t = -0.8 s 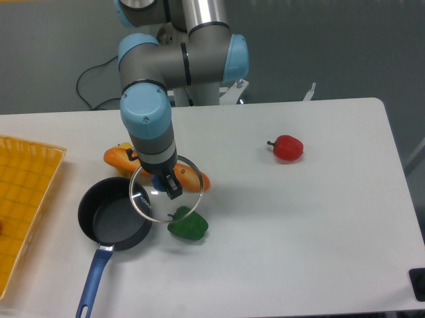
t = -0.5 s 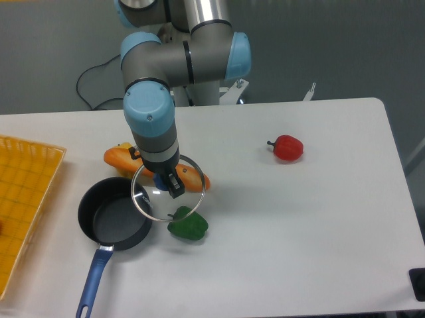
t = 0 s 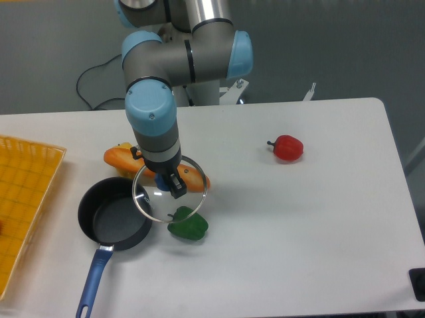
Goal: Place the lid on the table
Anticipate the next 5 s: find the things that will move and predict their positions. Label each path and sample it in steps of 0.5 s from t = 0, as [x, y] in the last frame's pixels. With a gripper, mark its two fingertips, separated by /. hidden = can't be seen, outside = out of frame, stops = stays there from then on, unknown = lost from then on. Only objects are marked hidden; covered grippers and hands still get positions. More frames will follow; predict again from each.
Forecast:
glass lid with blue knob: [169, 189] [175, 190] [190, 192] [206, 194] [225, 199] [242, 206] [250, 209] [251, 211] [251, 213] stops
gripper: [174, 192]/[162, 171] [180, 193]/[168, 173] [195, 193]/[184, 173] [212, 197]/[199, 177] [233, 200]/[220, 181] [249, 208]/[236, 188] [258, 210]/[244, 191] [259, 214]/[245, 196] stops

